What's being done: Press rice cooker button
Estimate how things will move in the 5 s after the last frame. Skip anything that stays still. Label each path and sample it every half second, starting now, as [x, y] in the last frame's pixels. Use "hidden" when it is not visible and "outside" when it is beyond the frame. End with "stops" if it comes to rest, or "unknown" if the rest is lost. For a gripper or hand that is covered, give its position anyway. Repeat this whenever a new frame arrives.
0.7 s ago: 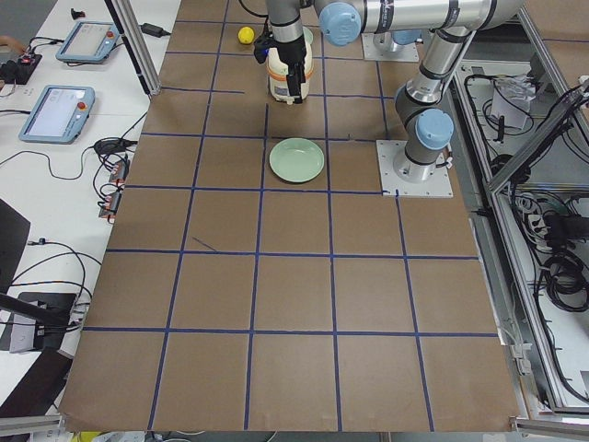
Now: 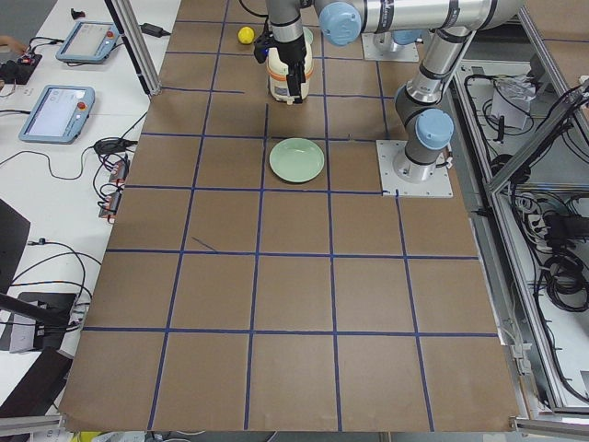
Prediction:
white rice cooker lid: [290, 56] [290, 56] [290, 56] [290, 56] [290, 56] [290, 56] [290, 56] [290, 56] [294, 51] [299, 44] [305, 38]

